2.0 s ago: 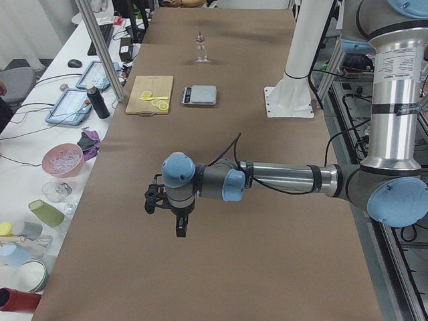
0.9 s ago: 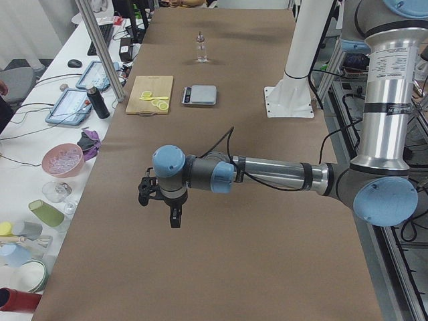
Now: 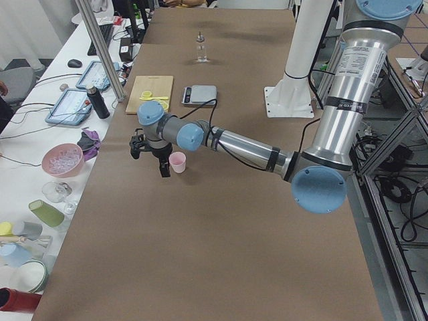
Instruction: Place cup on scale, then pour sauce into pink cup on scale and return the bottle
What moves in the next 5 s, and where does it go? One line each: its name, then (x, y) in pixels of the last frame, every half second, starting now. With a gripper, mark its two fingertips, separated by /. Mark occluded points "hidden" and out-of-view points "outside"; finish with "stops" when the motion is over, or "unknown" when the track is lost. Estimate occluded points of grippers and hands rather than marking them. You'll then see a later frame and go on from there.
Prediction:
pink plastic cup: (177, 162) (177, 162) (177, 162) (177, 162) (177, 162) (177, 162) (177, 162) (177, 161) (177, 153) (176, 145) (178, 132)
robot's left gripper: (168, 177)/(167, 159) (164, 171)/(164, 154) (165, 172)/(164, 156) (171, 173)/(170, 157) (173, 174)/(173, 159) (177, 172)/(177, 158) (180, 170)/(180, 160) (181, 168)/(181, 163) (181, 166)/(181, 164) (179, 158)/(179, 157) (178, 136)/(178, 136)
robot's right gripper: (234, 1)/outside (236, 2)/outside (237, 5)/(231, 2) (234, 7)/(226, 4) (229, 11)/(221, 9) (225, 17)/(215, 16) (217, 24)/(208, 22) (215, 32)/(204, 31) (211, 38)/(200, 36) (209, 43)/(197, 41) (209, 46)/(198, 43)

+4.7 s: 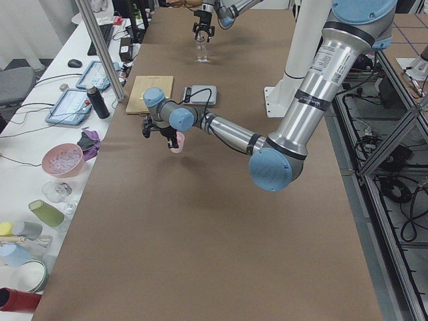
pink plastic cup: (176, 142) (179, 127) (182, 111) (184, 99) (188, 93) (191, 87) (195, 86) (197, 85) stops
robot's left gripper: (177, 149)/(177, 149) (180, 130)/(180, 129) (183, 115)/(183, 115) (187, 103)/(187, 103) (188, 97)/(187, 96) (194, 92)/(194, 92) (199, 89)/(199, 88) (200, 88)/(200, 88) (201, 88)/(201, 88) stops

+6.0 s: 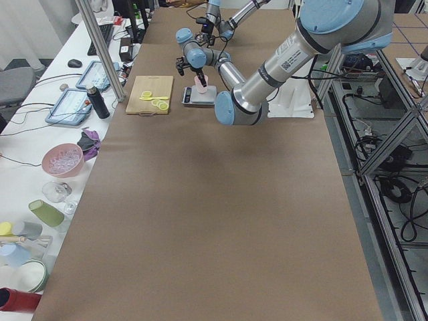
clear glass sauce bottle: (201, 49) (201, 49) (201, 49) (195, 48) (189, 46) (185, 45) (189, 52) (193, 56) (198, 57) (205, 55) (207, 55)
robot's left gripper: (205, 87)/(203, 80) (204, 86)/(201, 79) (197, 91)/(195, 84) (191, 98)/(189, 90) (181, 110)/(180, 101) (164, 130)/(165, 117) (157, 150)/(161, 133) (157, 166)/(162, 149) (157, 182)/(164, 163) (160, 193)/(167, 173) (159, 195)/(166, 174)
robot's right gripper: (208, 53)/(197, 51) (206, 54)/(199, 52) (206, 54)/(198, 52) (200, 49)/(192, 48) (192, 47)/(185, 45) (189, 51)/(182, 49) (194, 59)/(186, 57) (196, 61)/(188, 59) (202, 63)/(193, 61) (211, 62)/(203, 60) (212, 60)/(204, 57)

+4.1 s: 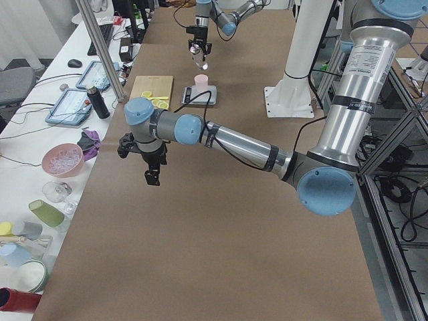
clear glass sauce bottle: (199, 57) (206, 55) (208, 56) (208, 57) (207, 58) (206, 59) (204, 60) (202, 61) (200, 62) stops
robot's left gripper: (158, 186)/(164, 167) (160, 194)/(167, 174) (159, 195)/(166, 174) (158, 193)/(164, 172) (159, 199)/(167, 177) (162, 206)/(170, 184) (164, 209)/(172, 187) (162, 215)/(170, 192) stops
robot's right gripper: (205, 63)/(196, 61) (212, 61)/(203, 58) (212, 60)/(204, 57) (213, 64)/(205, 60) (213, 66)/(205, 62) (212, 68)/(204, 64) (211, 68)/(203, 64) (209, 69)/(200, 65) (207, 70)/(199, 65) stops

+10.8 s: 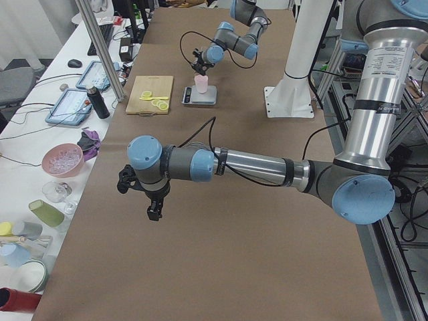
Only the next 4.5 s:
clear glass sauce bottle: (199, 68) (200, 68) (201, 67) (200, 63) (200, 60) (200, 54) (199, 47) (199, 39) (202, 38) (206, 38)
robot's right gripper: (205, 64)/(197, 58) (205, 64)/(197, 57) (207, 64)/(199, 58) (207, 63)/(199, 57) (206, 59)/(198, 52) (204, 58)/(196, 51) (204, 54)/(196, 46) (203, 48)/(195, 41) (205, 46)/(197, 40) (209, 45)/(201, 40)

